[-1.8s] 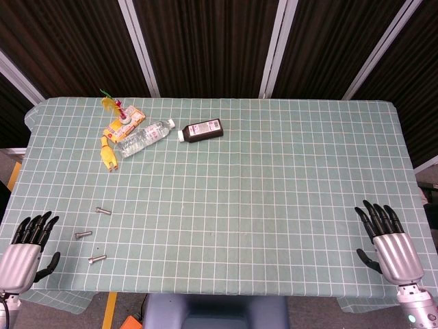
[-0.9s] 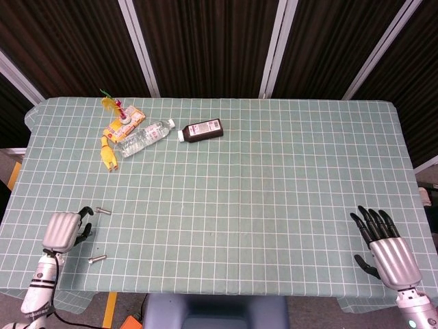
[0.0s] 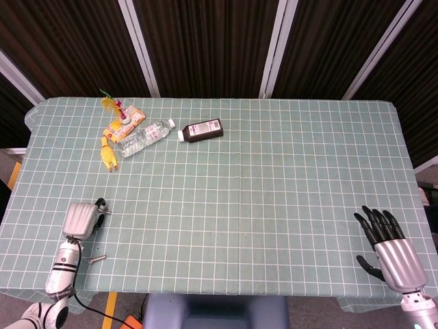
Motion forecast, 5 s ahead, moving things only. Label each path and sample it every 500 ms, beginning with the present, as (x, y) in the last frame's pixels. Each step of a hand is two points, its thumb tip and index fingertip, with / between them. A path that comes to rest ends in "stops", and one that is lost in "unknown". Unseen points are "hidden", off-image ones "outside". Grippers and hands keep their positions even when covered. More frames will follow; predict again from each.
left robot hand: (103, 215)/(104, 205) (105, 215)/(106, 208) (108, 214)/(109, 210) (111, 214)/(112, 210) (113, 214)/(112, 209) (106, 213)/(105, 209) (100, 213)/(99, 209) (98, 214)/(98, 204) (90, 227)/(91, 213) (84, 238)/(85, 226) (88, 238)/(88, 229)

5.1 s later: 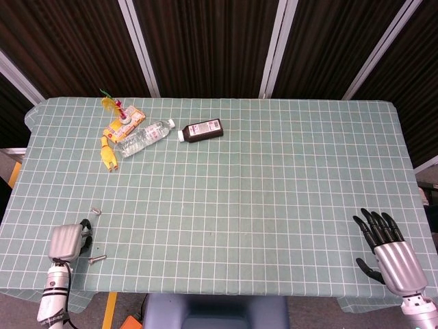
left robot hand: (90, 237)/(90, 229) (90, 235)/(90, 231) (92, 234)/(91, 230) (90, 234)/(88, 229) (90, 236)/(89, 228) (96, 241)/(98, 229) (113, 260)/(116, 248) (104, 264)/(106, 253) (103, 261)/(105, 252) stops

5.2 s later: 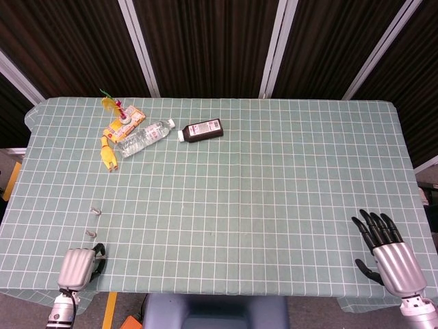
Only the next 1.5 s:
left robot hand: (104, 259)/(103, 254) (101, 258)/(100, 254) (101, 260)/(103, 246) (73, 258)/(72, 232)

